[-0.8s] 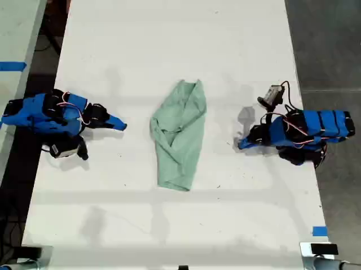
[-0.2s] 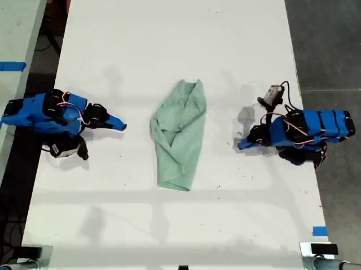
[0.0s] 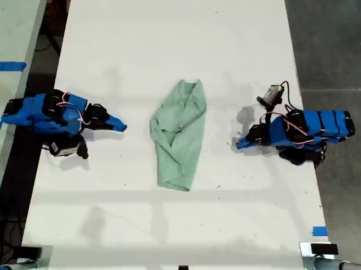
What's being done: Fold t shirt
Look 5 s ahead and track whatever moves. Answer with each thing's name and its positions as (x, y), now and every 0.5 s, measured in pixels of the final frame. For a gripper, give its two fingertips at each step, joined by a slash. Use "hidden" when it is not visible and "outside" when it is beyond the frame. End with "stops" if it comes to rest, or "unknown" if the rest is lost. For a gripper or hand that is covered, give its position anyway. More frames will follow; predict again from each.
green t-shirt: (180, 134) (180, 134) (180, 134) (179, 135) (178, 135) (167, 156) (164, 162) (166, 163) (167, 163) (168, 161) (169, 151)
robot's left gripper: (124, 132)/(124, 132) (128, 148)/(132, 147) (151, 169)/(160, 172) (164, 176)/(166, 177) (163, 178)/(163, 179) (153, 199)/(154, 200) (149, 206)/(150, 206) (152, 207)/(152, 207) (154, 209)/(155, 209) (158, 209)/(159, 209) (171, 167)/(172, 167)
robot's right gripper: (239, 146)/(240, 146) (225, 153)/(227, 153) (193, 173)/(203, 172) (188, 179)/(197, 178) (186, 181)/(190, 181) (193, 191)/(194, 191) (176, 201)/(182, 199) (182, 203)/(193, 199) (179, 206)/(183, 205) (178, 207)/(179, 207) (167, 165)/(168, 164)

